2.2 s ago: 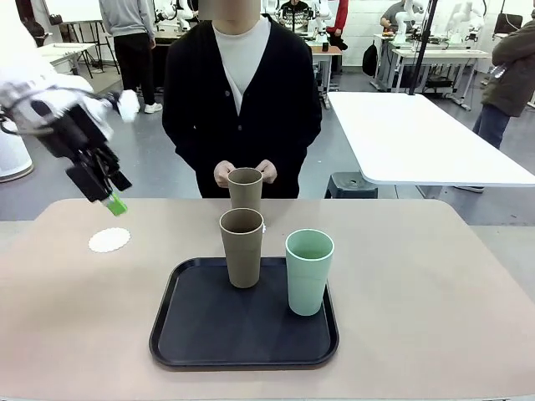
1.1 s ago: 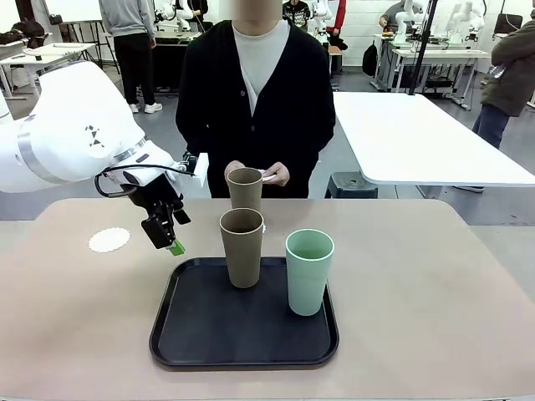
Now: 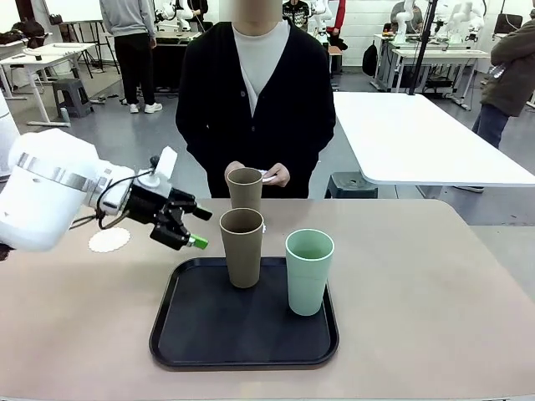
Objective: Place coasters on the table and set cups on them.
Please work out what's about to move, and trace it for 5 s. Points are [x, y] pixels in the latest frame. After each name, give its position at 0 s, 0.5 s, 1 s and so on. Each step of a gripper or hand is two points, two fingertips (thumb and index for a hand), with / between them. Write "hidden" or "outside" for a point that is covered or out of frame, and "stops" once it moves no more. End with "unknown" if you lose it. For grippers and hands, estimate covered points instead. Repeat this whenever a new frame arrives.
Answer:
brown cup: [242, 247] [242, 247] [242, 247] [242, 247] [242, 247] [246, 247] [249, 249] [249, 250] [254, 253] [254, 251] [229, 221]
robot's left gripper: [207, 243]/[211, 216] [200, 255]/[208, 230] [219, 267]/[228, 240] [223, 262]/[231, 236] [226, 262]/[234, 236] [233, 264]/[241, 238] [239, 268]/[248, 242] [244, 275]/[254, 249] [266, 272]/[269, 265] [261, 278]/[269, 257] [228, 219]/[233, 201]

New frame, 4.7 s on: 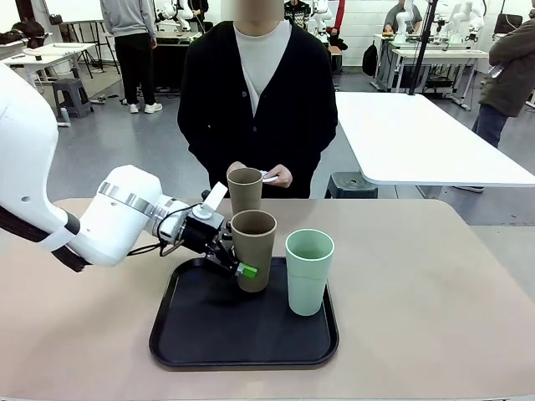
brown cup: [253, 250] [213, 202] [181, 163] [166, 161] [101, 153] [81, 169] [86, 184] [90, 191] [93, 199] [94, 206] [94, 209]
robot's left gripper: [257, 271]/[265, 249] [204, 190]/[209, 172] [193, 188]/[199, 168] [188, 186]/[194, 166] [108, 171]/[114, 153] [94, 189]/[99, 175] [97, 201]/[103, 187] [97, 202]/[102, 188] [103, 212]/[110, 195] [103, 225]/[110, 206] [104, 227]/[110, 209]

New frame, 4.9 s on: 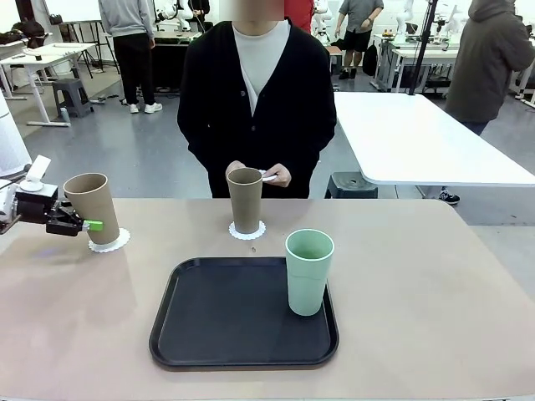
robot's left gripper: [103, 226]/[109, 208] [105, 228]/[111, 210] [106, 228]/[112, 211] [105, 231]/[112, 214] [103, 233]/[111, 214] [98, 239]/[107, 219] [79, 243]/[88, 222] outside/[1, 181] outside [18, 170]/[4, 149] [17, 168]/[3, 146]

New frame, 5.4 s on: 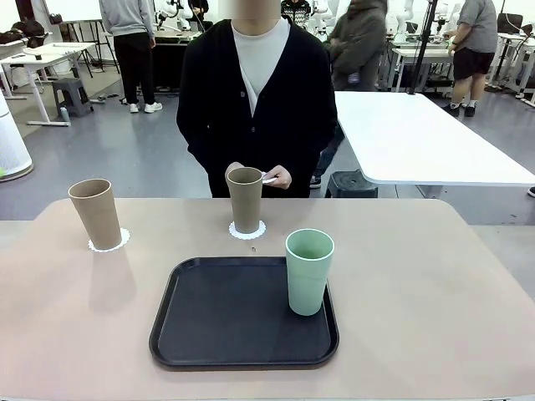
white scalloped coaster: [259, 178] [260, 177] [261, 177] [284, 180] [374, 215] [412, 242] stops
hand on the left: [247, 173]/[243, 182] [247, 172]/[244, 182] [248, 172]/[244, 181] [250, 170]/[247, 179] [247, 170]/[242, 180] [242, 170]/[236, 181] [239, 171]/[234, 184] [240, 178]/[239, 190] [229, 184]/[232, 191] [229, 185]/[232, 193] outside
hand on the right: [264, 177]/[264, 185] [265, 177]/[264, 184] [267, 176]/[265, 184] [291, 179]/[289, 184] [382, 212]/[389, 209] [409, 235]/[419, 229] [372, 215]/[385, 215] [254, 185]/[255, 195] [243, 184]/[241, 193] [243, 185]/[241, 194] [291, 193]/[289, 203]
robot's left gripper: [0, 177]/outside outside outside outside stops
robot's right gripper: outside outside outside outside outside outside outside outside outside [509, 227]/[484, 216] [479, 239]/[459, 249]

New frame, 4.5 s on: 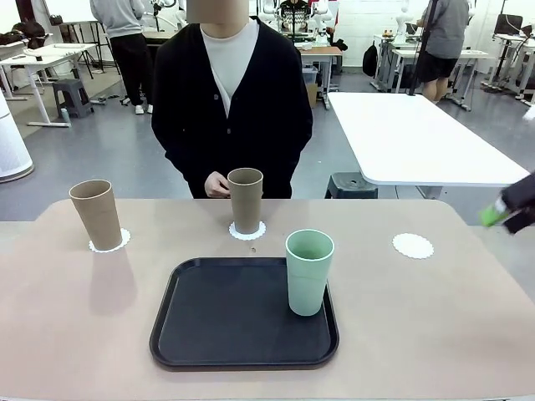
hand on the left: [229, 185]/[232, 193] outside [207, 198]/[204, 209] outside outside outside outside outside outside outside outside
hand on the right: [243, 185]/[241, 194] [291, 193]/[289, 203] [322, 197]/[320, 209] outside outside outside outside outside outside outside outside
robot's right gripper: [509, 227]/[484, 216] [479, 239]/[459, 249] [482, 238]/[463, 247] [416, 207]/[417, 232] [366, 201]/[386, 226] [369, 202]/[389, 227] [369, 207]/[387, 232] [357, 243]/[369, 274] [348, 239]/[358, 271] [348, 238]/[358, 270] [336, 249]/[344, 278]

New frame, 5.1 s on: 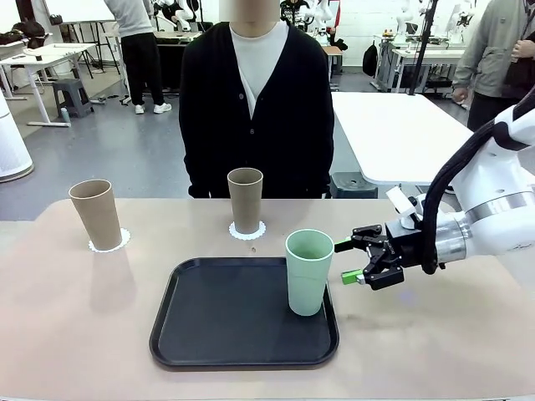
mint green cup: [308, 272] [308, 272] [308, 272] [307, 272] [305, 272] [305, 272] [306, 263] [316, 219] [316, 169] [351, 155] [396, 150]
robot's right gripper: [334, 250]/[341, 278] [326, 257]/[333, 286] [316, 263]/[326, 293] [312, 258]/[319, 289] [302, 258]/[309, 289] [289, 271]/[292, 288] [290, 266]/[297, 293] [301, 215]/[308, 240] [302, 157]/[308, 178] [301, 157]/[307, 179] [386, 138]/[394, 152]

